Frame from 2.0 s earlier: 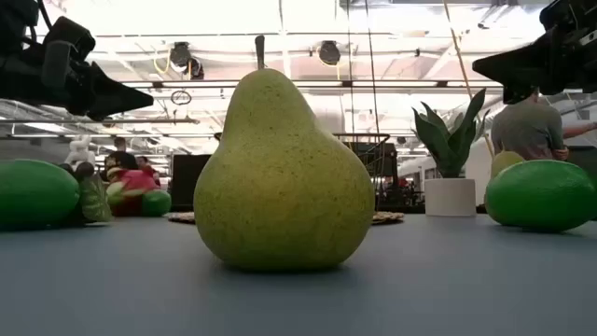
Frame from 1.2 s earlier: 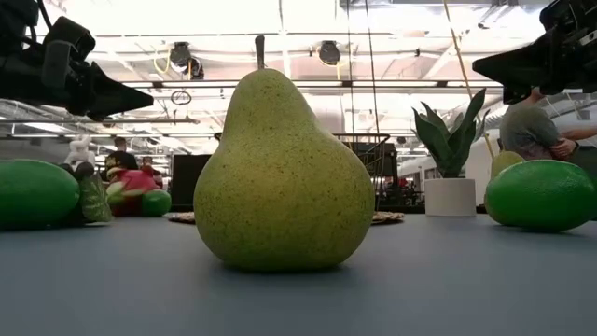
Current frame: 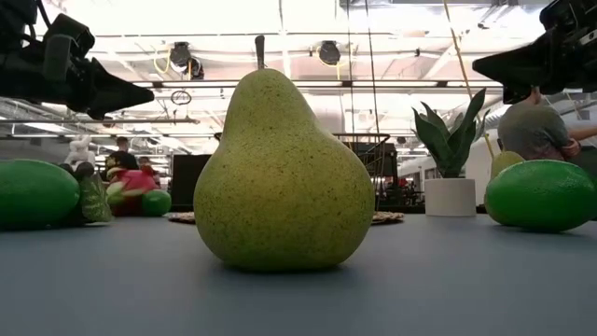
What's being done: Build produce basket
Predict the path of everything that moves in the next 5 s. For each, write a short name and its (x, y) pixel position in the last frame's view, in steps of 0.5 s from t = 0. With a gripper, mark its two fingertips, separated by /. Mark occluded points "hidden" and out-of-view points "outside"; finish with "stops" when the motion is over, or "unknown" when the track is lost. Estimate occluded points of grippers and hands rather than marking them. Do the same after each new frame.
robot's left gripper: (153, 96)/(152, 95) (153, 78)/(154, 77) (154, 65)/(156, 65) (193, 92)/(203, 91) (235, 56)/(247, 54) (234, 66)/(241, 62) (211, 80)/(219, 76) (200, 92)/(208, 87) (214, 104)/(220, 97) (215, 98)/(220, 91) (216, 94)/(221, 88)
robot's right gripper: (476, 79)/(476, 79) (474, 26)/(473, 28) (462, 22)/(462, 34) (458, 7)/(464, 20) (438, 49)/(447, 63) (382, 24)/(387, 44) (367, 67)/(376, 77) (367, 62)/(376, 76) (436, 85)/(449, 93) (500, 132)/(515, 134) (494, 150)/(504, 151)

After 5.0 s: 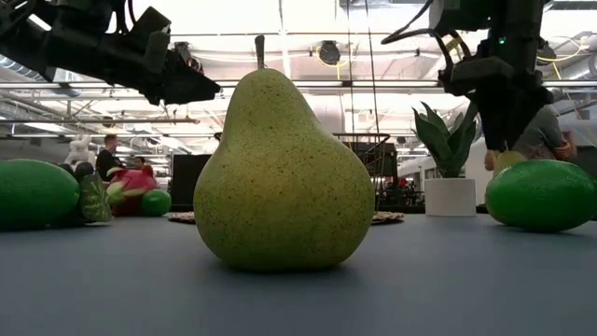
yellow-green pear: (520, 189) (519, 189) (494, 143) (384, 65) (341, 77) hidden hidden hidden hidden hidden hidden
robot's right gripper: (494, 150)/(504, 151) (503, 151)/(505, 151) (470, 98)/(471, 98) (390, 21)/(390, 21) (329, 97)/(329, 97) (327, 145)/(327, 145) (337, 163)/(337, 163) (337, 149)/(341, 150) (345, 45)/(355, 54) (360, 34)/(367, 59) (437, 54)/(447, 83)

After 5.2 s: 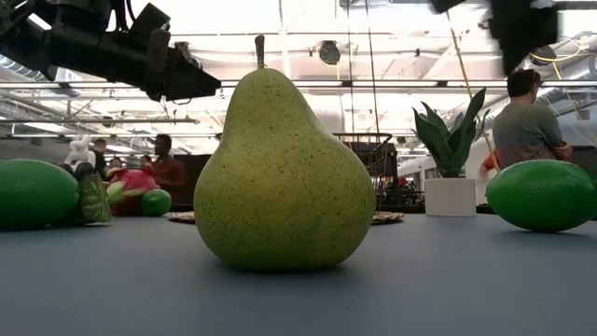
green oval fruit: (542, 195) (543, 195) (545, 196) (536, 190) (477, 143) (369, 48) (332, 52) (313, 94) hidden hidden hidden
wire basket: (304, 175) (304, 175) (304, 175) (304, 175) (304, 175) (304, 175) (304, 175) (304, 175) (304, 175) (312, 175) (326, 175)
robot's left gripper: (217, 91)/(221, 84) (217, 88)/(222, 82) (217, 87)/(222, 82) (217, 87)/(222, 81) (217, 87)/(222, 81) (217, 89)/(222, 83) (218, 85)/(222, 80) (217, 89)/(223, 87) (215, 97)/(222, 94) (214, 103)/(220, 100) (214, 103)/(220, 100)
robot's right gripper: (498, 40)/(509, 73) (529, 101)/(532, 106) (534, 180)/(535, 181) (541, 199)/(542, 201) (452, 124)/(459, 147) (351, 8)/(360, 39) (322, 48)/(336, 62) (297, 86)/(311, 87) (284, 133)/(299, 134) (307, 170)/(322, 168) (319, 188)/(333, 185)

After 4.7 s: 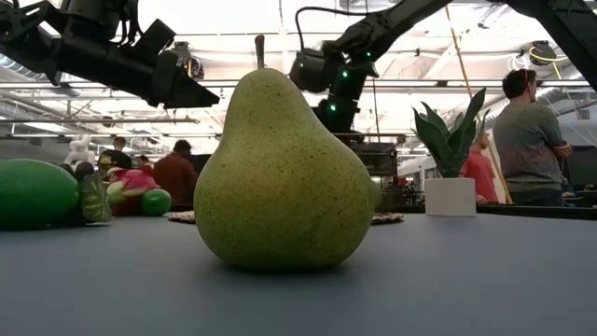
green oval fruit: hidden hidden hidden (333, 149) (336, 132) (339, 114) (357, 135) (373, 153) (377, 185) (378, 192) (372, 192)
wire basket: (318, 175) (331, 175) (333, 175) (334, 175) (334, 175) (334, 175) (334, 175) (334, 175) (334, 175) (334, 175) (327, 175)
robot's left gripper: (214, 103)/(220, 100) (214, 101)/(221, 98) (215, 99)/(221, 96) (214, 101)/(221, 97) (212, 110)/(219, 105) (208, 121)/(215, 116) stops
robot's right gripper: (316, 182)/(330, 179) (309, 185)/(322, 184) (317, 180)/(331, 179) (321, 146)/(337, 146) (333, 56)/(349, 66) (338, 47)/(352, 53) (348, 140)/(360, 138) (365, 153)/(374, 151) (371, 151)/(383, 149) (385, 122)/(401, 122) (401, 158)/(415, 155)

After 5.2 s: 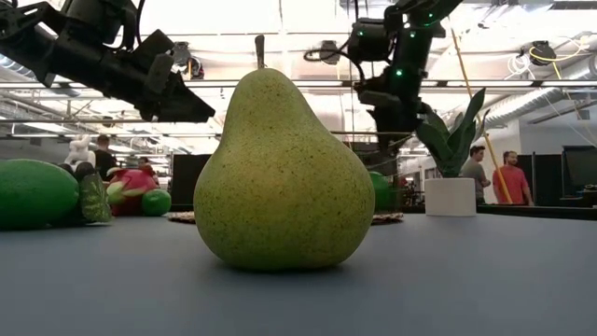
wire basket: (324, 175) (308, 175) stops
robot's left gripper: (209, 118)/(215, 113) (209, 120)/(215, 115) (201, 136)/(208, 130) (196, 141)/(201, 131) (183, 143)/(187, 131) (176, 139)/(178, 127) (187, 126)/(192, 116) (169, 154)/(173, 148) (165, 152)/(173, 150) (135, 170)/(145, 173) (125, 153)/(136, 158)
robot's right gripper: (377, 153)/(391, 153) (365, 143)/(378, 145) (356, 66)/(367, 76) (304, 20)/(309, 42) (245, 8)/(254, 20) (241, 13)/(245, 29) outside (259, 11)/(269, 18) (183, 97)/(199, 99) (105, 110)/(134, 113) (83, 131)/(119, 133)

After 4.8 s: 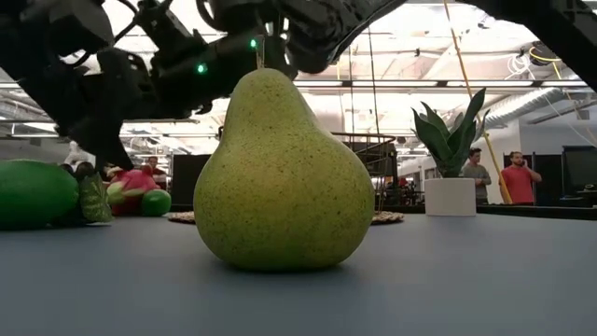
dark grape bunch: (78, 195) (78, 195) (78, 195) (83, 196) (92, 196) (103, 195) (108, 196) (104, 197) (102, 197) (160, 115) (244, 68)
green oval fruit: (21, 194) (21, 194) (21, 194) (20, 194) (17, 194) (9, 193) (2, 193) hidden (2, 193) stops
robot's left gripper: (128, 159)/(136, 165) (105, 147)/(121, 152) (137, 92)/(151, 92) (140, 80)/(155, 80) (140, 80)/(155, 80) (139, 80)/(154, 81) (139, 80)/(154, 81) (140, 80)/(154, 81) (140, 80)/(154, 81) (140, 82)/(153, 83) (154, 84)/(167, 83)
robot's right gripper: (80, 117)/(112, 119) (66, 133)/(105, 135) (82, 161)/(116, 161) (90, 192)/(115, 189) (112, 205)/(113, 204) (158, 180)/(160, 180) (139, 164)/(154, 164) (106, 198)/(139, 184) (127, 207)/(140, 200) (156, 77)/(163, 77) (260, 58)/(263, 56)

